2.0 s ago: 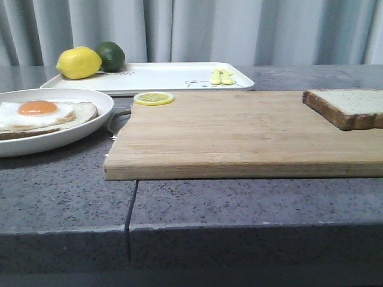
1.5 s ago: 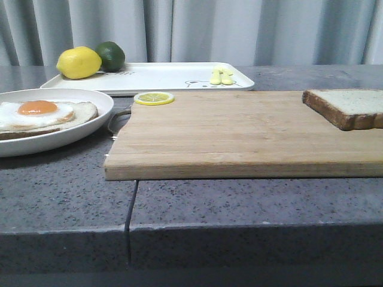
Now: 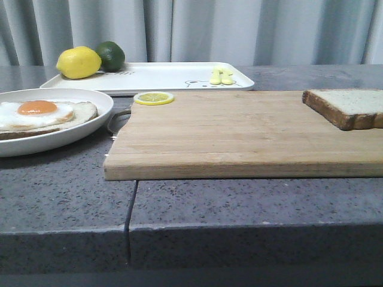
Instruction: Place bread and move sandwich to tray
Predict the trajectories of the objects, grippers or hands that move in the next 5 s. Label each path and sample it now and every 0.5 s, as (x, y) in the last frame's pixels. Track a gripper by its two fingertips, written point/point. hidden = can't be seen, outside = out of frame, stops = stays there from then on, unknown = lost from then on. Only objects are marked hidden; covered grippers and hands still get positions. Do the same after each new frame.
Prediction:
plain bread slice: (355, 109) (355, 109) (355, 109) (355, 109) (353, 108) (350, 87) (307, 35) (194, 6) (84, 24) (37, 76) (35, 90)
robot's right gripper: outside outside outside outside outside outside outside outside outside (79, 56)/(86, 65) (78, 68)/(86, 77)

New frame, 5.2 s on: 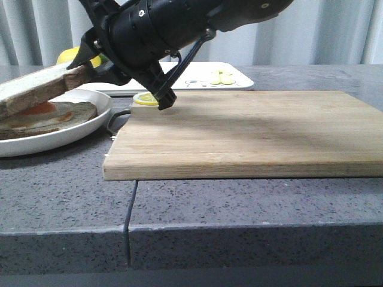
plain bread slice: (35, 90) (36, 95) (37, 101) stops
robot's right gripper: (79, 68)/(87, 78) (84, 59)/(107, 86) outside/(149, 20) outside outside outside stops

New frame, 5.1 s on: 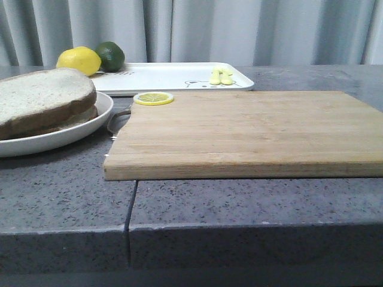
plain bread slice: (37, 102) (37, 102) (37, 102) (37, 102) (37, 102) (45, 85) (53, 68) (79, 44) (117, 16) (141, 26) (151, 43)
round white plate: (35, 122) (35, 122) (35, 122) (35, 122) (35, 122) (40, 106) (46, 90) (70, 65) (106, 35) (132, 42) (143, 58)
robot's left gripper: outside outside outside outside outside outside outside (2, 7)/(3, 6) (72, 2)/(73, 1) (105, 20)/(106, 19) (123, 45)/(123, 45)

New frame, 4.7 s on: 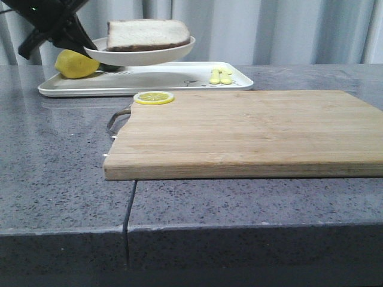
plain bread slice: (148, 35) (154, 48) (155, 61) stops
round white plate: (139, 51) (145, 63) (146, 74) stops
robot's left gripper: (115, 30)/(116, 30) (122, 43)/(123, 43) (124, 57)/(125, 56) (124, 57)/(125, 56) (122, 59)/(130, 50) (116, 51)/(124, 41) outside outside outside outside outside

